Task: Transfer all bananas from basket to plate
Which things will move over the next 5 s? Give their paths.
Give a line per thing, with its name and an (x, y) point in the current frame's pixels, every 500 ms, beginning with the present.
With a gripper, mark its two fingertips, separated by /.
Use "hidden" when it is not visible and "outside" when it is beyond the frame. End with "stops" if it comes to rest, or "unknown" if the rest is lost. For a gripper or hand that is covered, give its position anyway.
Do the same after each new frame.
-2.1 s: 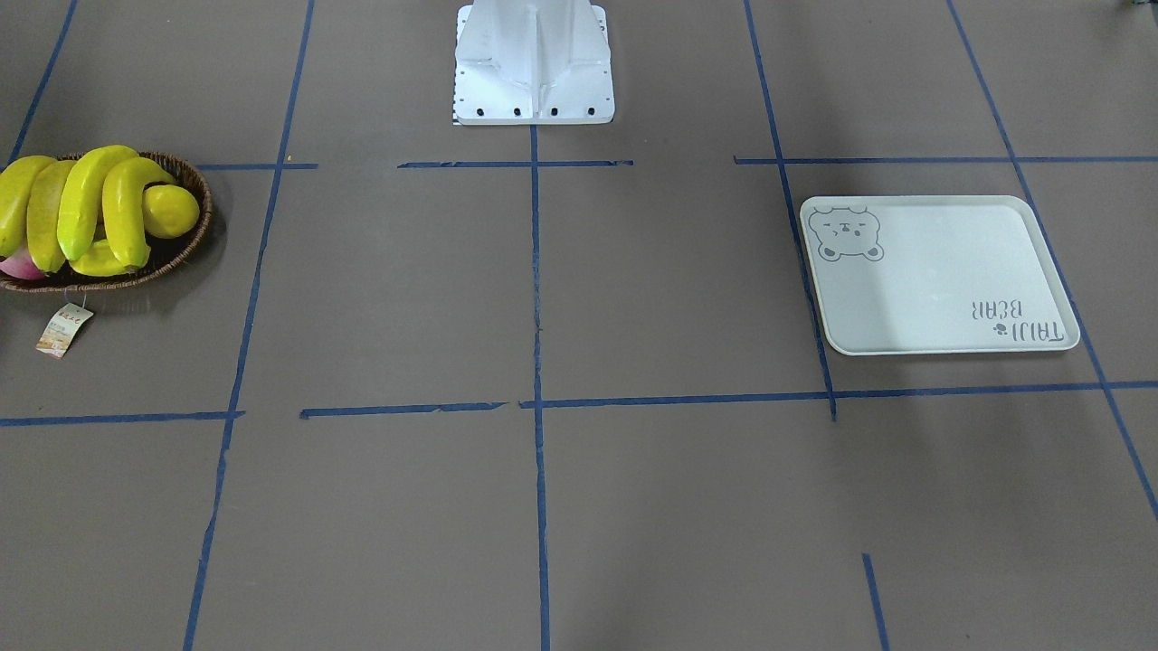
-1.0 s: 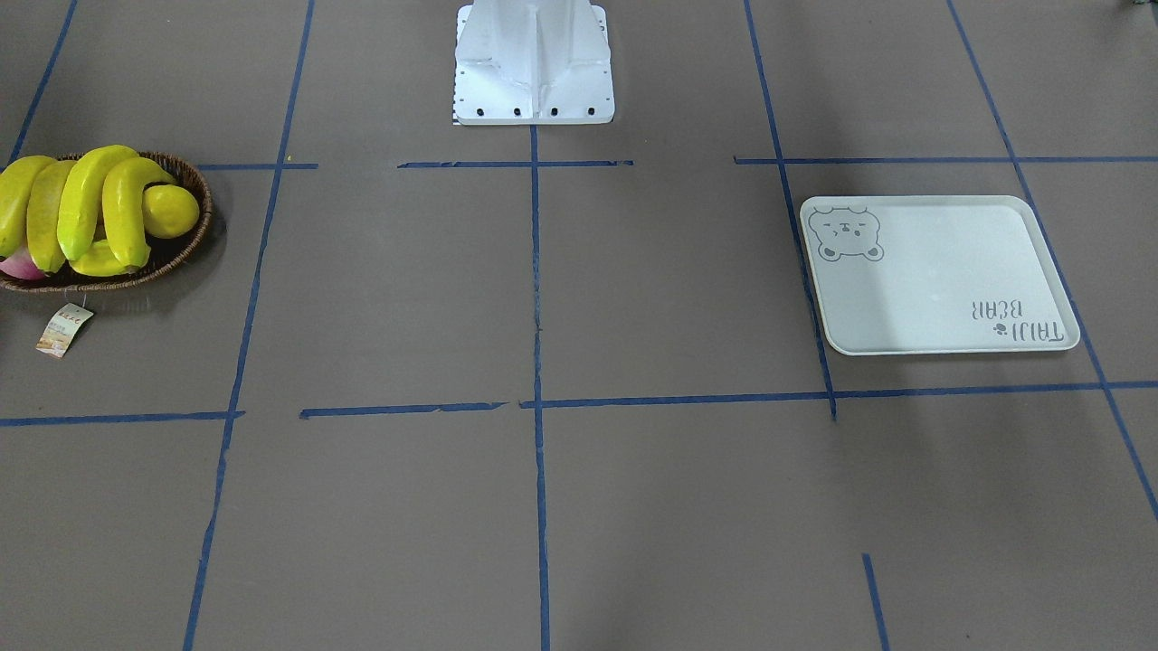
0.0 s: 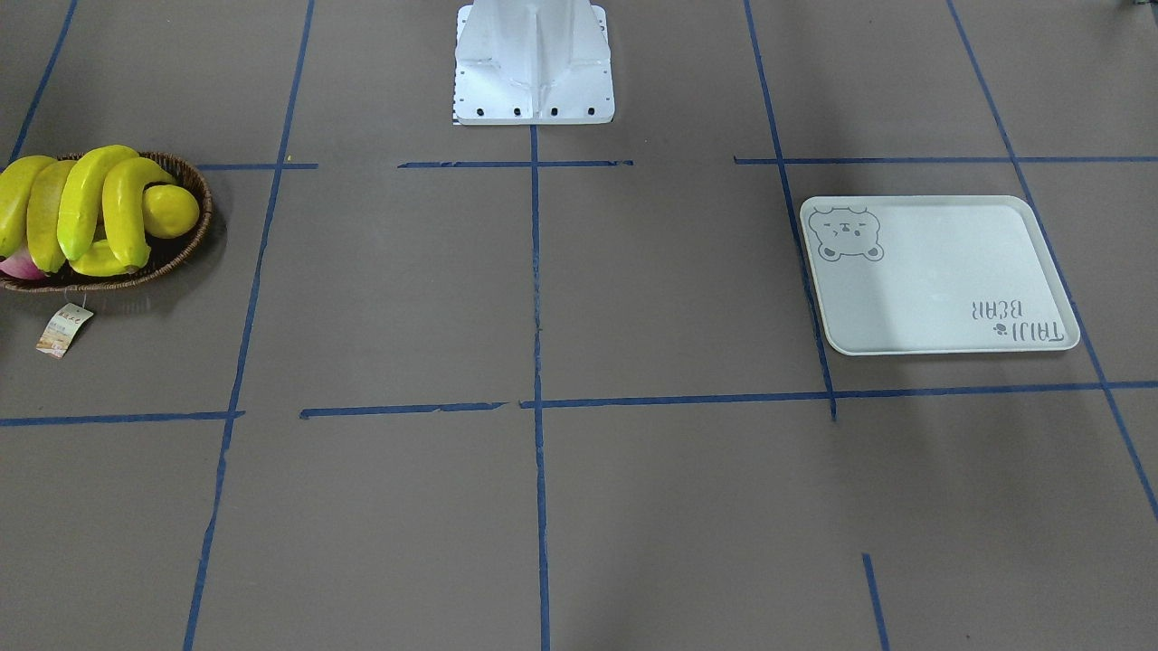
robot's right gripper: outside outside outside outside (9, 173)/outside (36, 177)/outside (42, 173)/outside stops

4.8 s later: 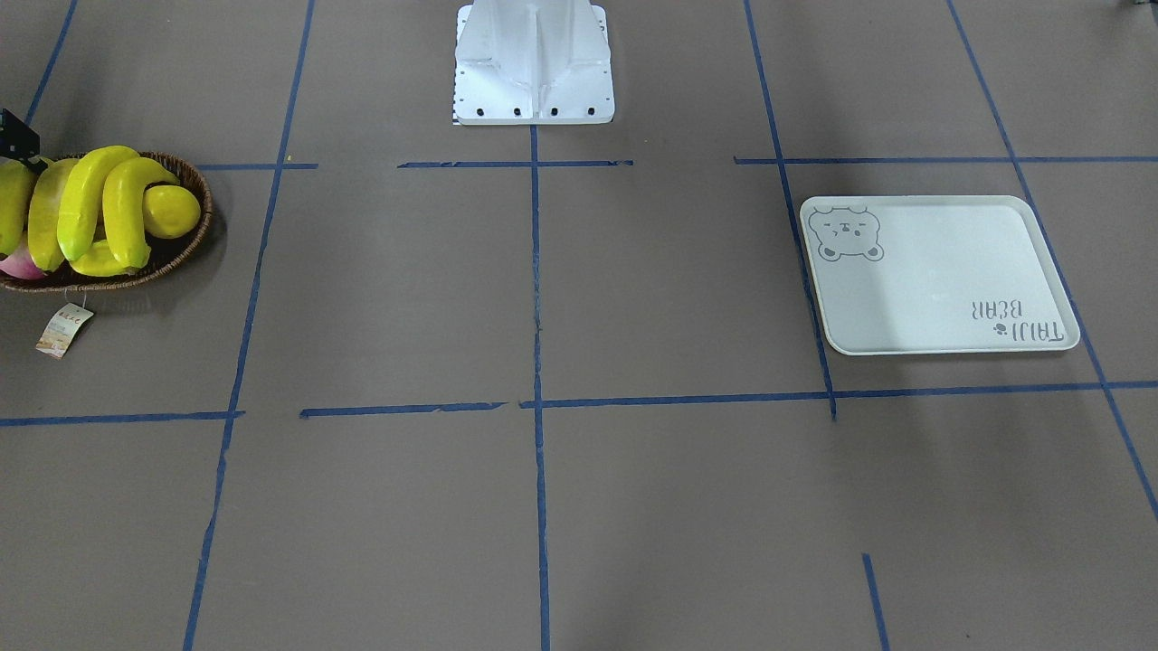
yellow banana: (9, 203) (7, 187) (5, 171) (4, 163) hidden hidden hidden (135, 223) (332, 195) (407, 168) (481, 142)
robot's left gripper: outside outside outside outside outside outside outside outside/(1146, 259) (1002, 313)/(951, 299) (819, 294)/(775, 277) (664, 226)/(627, 199)
robot's right gripper: (49, 175)/outside (37, 180)/(10, 187) (14, 173)/outside outside outside outside outside (175, 185)/(142, 199) (373, 158)/(344, 171) (493, 130)/(465, 143) (522, 112)/(495, 126)

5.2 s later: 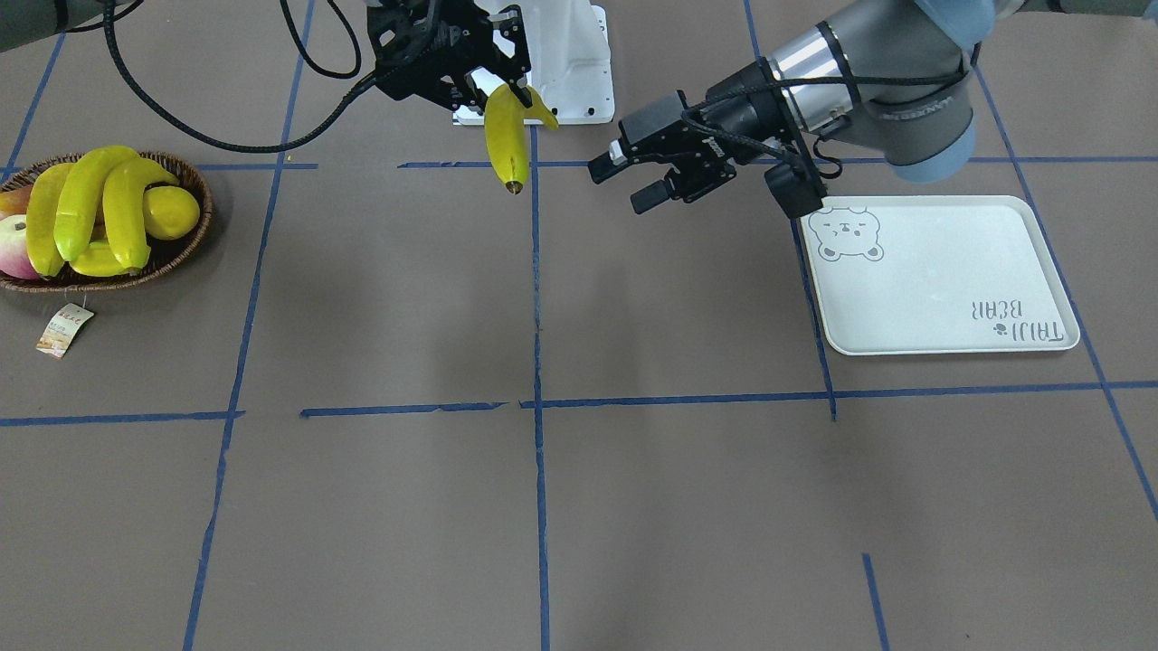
yellow banana: (508, 132) (516, 130) (523, 129) (528, 128) (532, 128) (564, 135) (684, 161) (804, 188) (891, 210) (936, 228) (981, 247)
robot's left gripper: (629, 206)/(590, 176) (559, 163)/(516, 126) (532, 142)/(492, 107) (523, 141)/(497, 120) (527, 146)/(510, 132) (541, 160)/(525, 148) (633, 222)/(615, 218) (795, 224)/(775, 224) (931, 241)/(911, 245) (993, 269)/(973, 275) (1003, 276)/(984, 283)
robot's right gripper: (530, 104)/(503, 119) (542, 92)/(515, 107) (545, 89)/(518, 105) (543, 87)/(517, 103) (547, 82)/(511, 103) (549, 54)/(485, 96) (496, 64)/(428, 105) (421, 114)/(351, 145) (364, 150)/(294, 171) (333, 166)/(264, 181) (324, 169)/(255, 183)

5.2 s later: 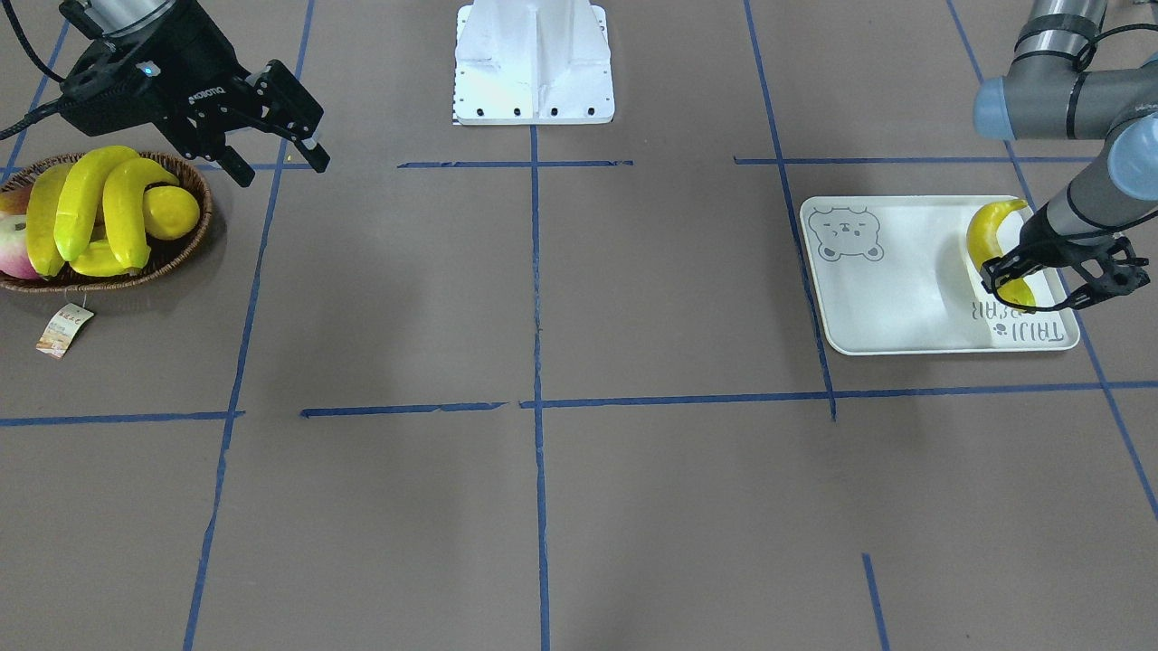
yellow banana: (997, 253) (999, 261) (1002, 270) stops
robot's left gripper: (1005, 280)/(986, 287) (1025, 285)/(994, 295) (1064, 282)/(1005, 296) (1044, 264)/(981, 276) (1010, 263)/(948, 276) (997, 264)/(936, 277) stops
robot's right gripper: (323, 169)/(254, 183) (315, 172)/(245, 186) (254, 182)/(182, 194) (116, 172)/(36, 180) (108, 160)/(37, 166) (126, 154)/(60, 158) (113, 158)/(67, 158) (109, 159)/(66, 159) (111, 162)/(68, 161) stops

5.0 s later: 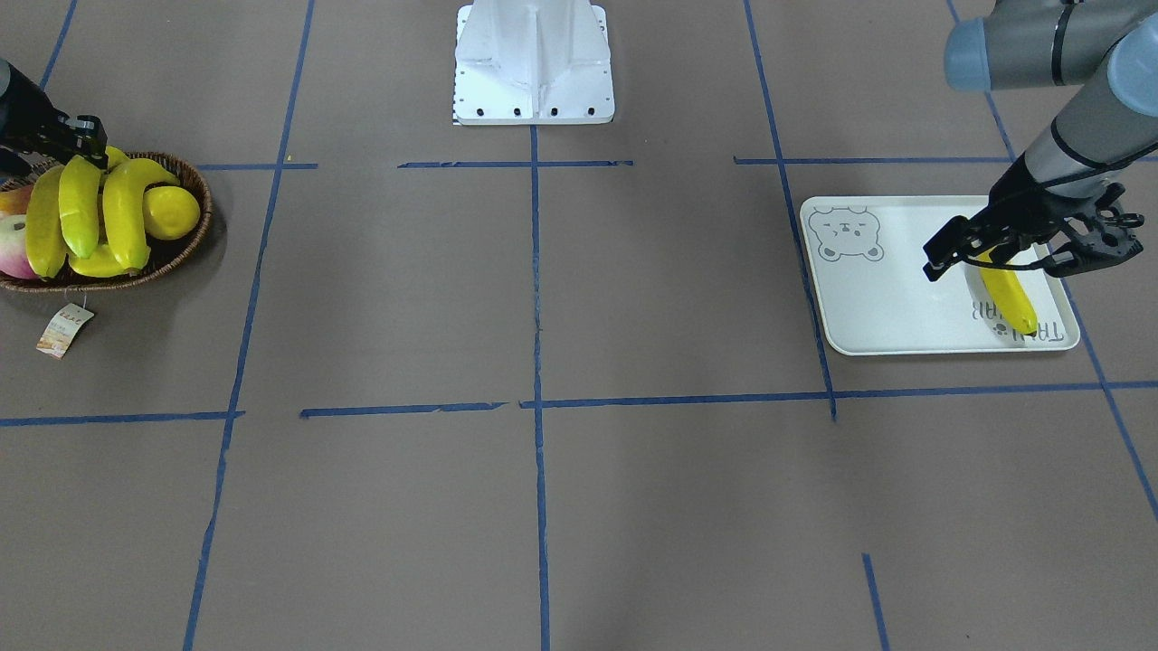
greenish-yellow banana: (81, 199) (62, 177) (43, 154) (23, 132) (142, 161) (283, 185) (439, 182) (480, 176) (521, 171) (530, 168) (544, 172)
robot's left gripper: (990, 263)/(930, 275) (990, 263)/(930, 275) (990, 262)/(929, 275) (991, 263)/(930, 276) (978, 266)/(917, 279) (901, 272)/(840, 281) (758, 256)/(701, 251) (648, 227)/(601, 213) (575, 187)/(525, 164) (538, 171)/(492, 148) (525, 174)/(504, 164)
robot's right gripper: (109, 166)/(77, 165) (99, 165)/(72, 164) (82, 141)/(54, 141) (56, 102)/(25, 102) (114, 113)/(77, 116) (298, 145)/(265, 154) (451, 143)/(423, 153) (518, 133)/(490, 142) (533, 131)/(505, 141) stops

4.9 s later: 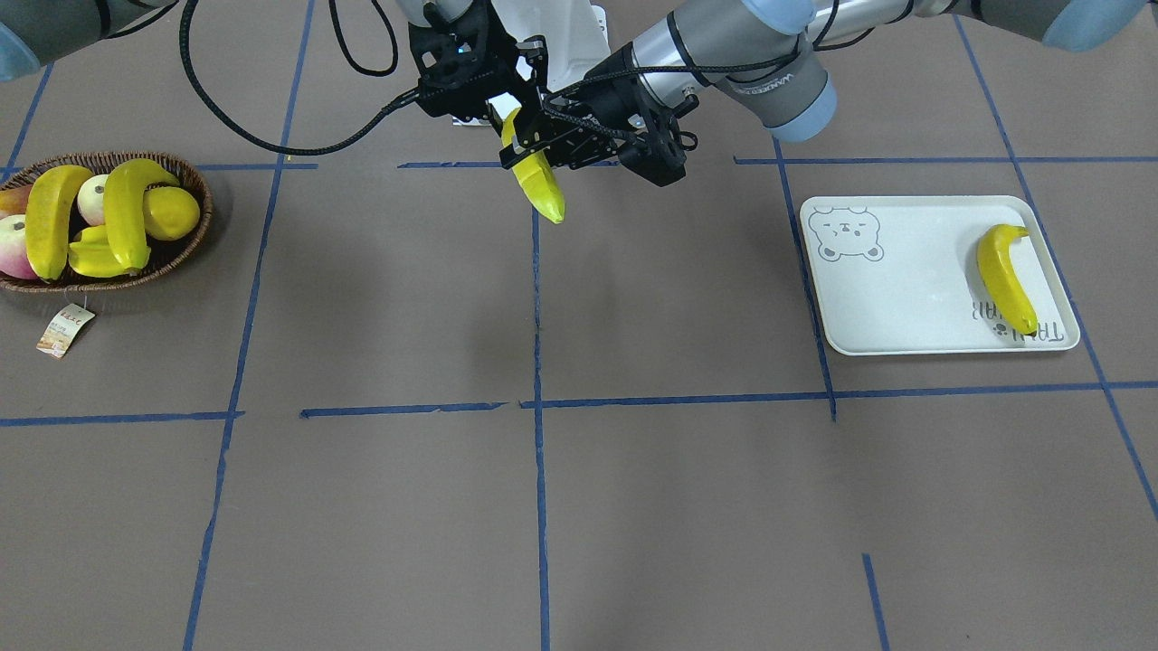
greenish-yellow banana: (534, 166) (587, 197) (640, 228) (707, 253) (835, 252) (935, 254) (950, 265) (964, 277) stops
robot's left gripper: (530, 174)/(499, 159) (530, 179)/(510, 170) (562, 205)/(543, 199) (710, 274)/(690, 275) (869, 277)/(849, 280) (934, 262)/(914, 267) (955, 270)/(935, 276) (971, 274)/(944, 281) (997, 260)/(942, 270) (985, 241)/(927, 246) (951, 234)/(889, 239)
robot's right gripper: (536, 124)/(507, 134) (543, 115)/(500, 130) (546, 89)/(478, 116) (523, 95)/(453, 122) (508, 105)/(438, 130) (505, 105)/(435, 131) (503, 107)/(433, 132) (503, 106)/(433, 131) (481, 106)/(410, 130) (390, 130)/(320, 142) (304, 126)/(232, 133)

